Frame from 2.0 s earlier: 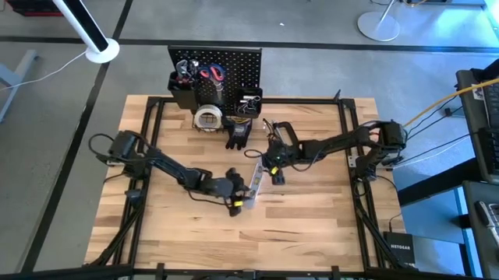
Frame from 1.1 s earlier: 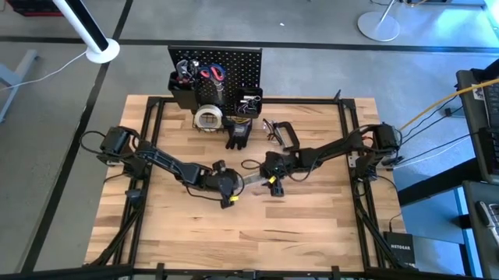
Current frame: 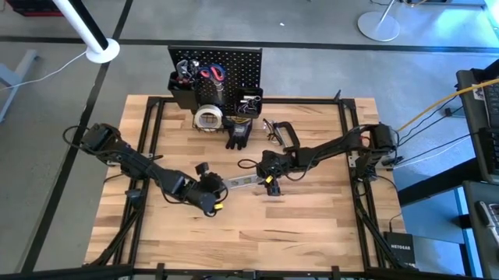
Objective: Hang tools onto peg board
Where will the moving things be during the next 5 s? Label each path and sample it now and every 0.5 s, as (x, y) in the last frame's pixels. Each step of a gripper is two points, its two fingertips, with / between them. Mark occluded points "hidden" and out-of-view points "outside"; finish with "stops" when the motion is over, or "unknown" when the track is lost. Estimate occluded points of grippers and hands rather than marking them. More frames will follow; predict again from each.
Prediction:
silver metal level: (244, 181) (244, 181) (247, 170) (246, 175) (246, 172) (247, 171) (245, 179) (247, 180) (252, 173) (257, 166) (259, 146)
robot's left gripper: (223, 180)/(225, 188) (223, 180)/(226, 187) (224, 180)/(226, 188) (223, 172)/(227, 181) (232, 171)/(235, 180) (233, 174)/(234, 176) (226, 181)/(227, 184) (229, 180)/(229, 182) (230, 176)/(230, 179) (225, 167)/(226, 176) (203, 171)/(205, 180)
robot's right gripper: (259, 184)/(258, 174) (259, 187)/(257, 176) (261, 175)/(260, 167) (263, 178)/(262, 169) (262, 174)/(263, 165) (260, 178)/(261, 164) (274, 186)/(275, 167) (271, 185)/(271, 169) (266, 182)/(265, 177) (266, 177)/(266, 172) (273, 151)/(274, 148)

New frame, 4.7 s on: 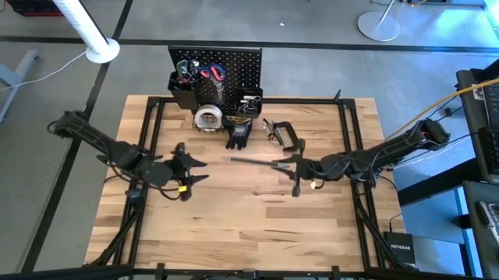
silver metal level: (260, 163) (258, 138) (254, 125) (250, 120) (247, 117) (246, 117) (245, 117) (246, 120) stops
robot's left gripper: (209, 165)/(211, 174) (206, 173)/(208, 182) stops
robot's right gripper: (271, 167)/(271, 164) (272, 143)/(273, 139) (269, 130)/(270, 126) (264, 122)/(265, 119) (256, 122)/(257, 118) (254, 119)/(256, 114) (257, 114)/(261, 107) (261, 114)/(267, 104) (275, 129)/(279, 118) (283, 145)/(288, 137) (280, 148)/(286, 139)

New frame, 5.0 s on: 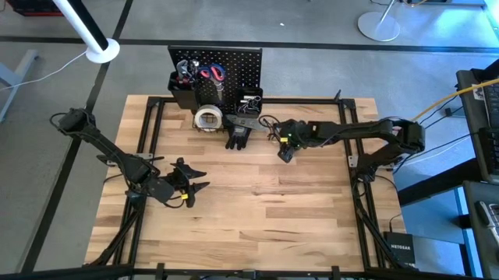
clear safety glasses: (272, 132) (272, 132) (270, 139) (260, 156) (245, 176) (239, 185) (235, 191) (235, 193) (234, 193) (231, 189) (228, 185)
robot's left gripper: (207, 175)/(210, 182) (207, 174)/(210, 182) (207, 175)/(210, 182) (207, 175)/(210, 183) (218, 179)/(221, 186) (220, 182)/(222, 190) (222, 185)/(222, 194) (224, 188)/(223, 198) (229, 197)/(226, 206) (228, 201)/(228, 202) (227, 196)/(227, 196)
robot's right gripper: (280, 148)/(286, 139) (274, 147)/(280, 140) (278, 146)/(279, 145) (278, 164)/(278, 163) (254, 175)/(254, 174) (248, 181)/(248, 179) (248, 188)/(247, 187) (247, 194)/(247, 192) (246, 193)/(245, 192) (246, 194)/(245, 191) (259, 192)/(258, 183)

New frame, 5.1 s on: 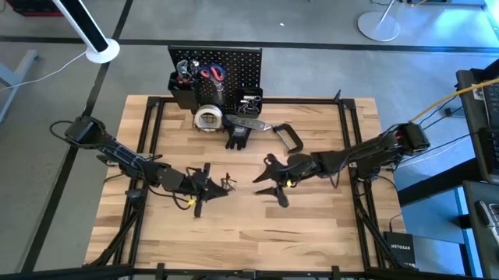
clear safety glasses: (228, 184) (226, 184) (229, 183) (231, 182) (233, 180) (237, 165) (235, 167) (232, 167) (230, 167) (227, 163) (226, 160)
robot's left gripper: (228, 193)/(228, 194) (228, 193)/(228, 193) (229, 194)/(229, 195) (230, 191)/(230, 191) (231, 187)/(230, 189) (227, 169)/(226, 178) (230, 169)/(228, 179) (232, 175)/(231, 181) (231, 178)/(231, 179) (229, 173)/(229, 174) (230, 175)/(230, 175)
robot's right gripper: (256, 193)/(254, 183) (240, 189)/(239, 179) (241, 193)/(239, 183) (234, 193)/(233, 188) (233, 187)/(233, 187) (235, 175)/(235, 175) (235, 175)/(235, 175) (234, 176)/(234, 176) (234, 176)/(234, 174) (240, 182)/(239, 172) (237, 178)/(237, 169)

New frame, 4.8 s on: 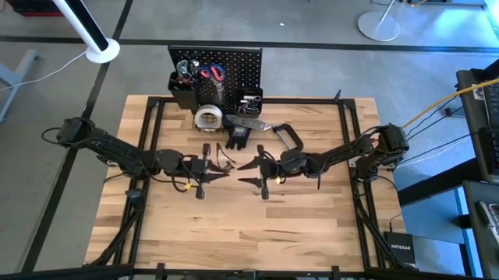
clear safety glasses: (225, 159) (226, 161) (229, 163) (234, 163) (237, 162) (236, 164) (236, 167) (236, 167) (248, 164) (212, 205) (199, 231)
robot's left gripper: (229, 173)/(229, 174) (232, 176)/(232, 176) (232, 177)/(232, 178) (231, 176)/(230, 182) (220, 167)/(219, 175) (228, 171)/(227, 179) (229, 164)/(229, 172) (231, 169)/(231, 169) (220, 170)/(220, 170) (222, 173)/(221, 173) (217, 180)/(216, 183)
robot's right gripper: (238, 180)/(237, 170) (237, 178)/(237, 170) (232, 180)/(232, 176) (233, 180)/(233, 180) (240, 177)/(240, 176) (239, 179)/(239, 179) (238, 182)/(238, 182) (238, 181)/(238, 180) (252, 171)/(252, 164) (252, 179)/(251, 171) (250, 184)/(250, 175)

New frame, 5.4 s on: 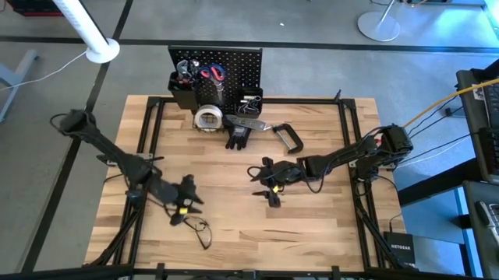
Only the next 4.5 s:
clear safety glasses: (199, 231) (199, 231) (203, 225) (211, 211) (218, 196) (219, 181) stops
robot's left gripper: (205, 203)/(203, 211) (189, 214)/(189, 220) (194, 208)/(195, 214) (197, 207)/(197, 207) (210, 182)/(210, 182) (210, 172)/(210, 172) (214, 181)/(216, 187) (214, 178)/(217, 184) (213, 176)/(213, 184) (206, 175)/(206, 182)
robot's right gripper: (252, 194)/(251, 181) (255, 200)/(253, 187) (254, 199)/(253, 187) (255, 199)/(253, 186) (265, 195)/(265, 182) stops

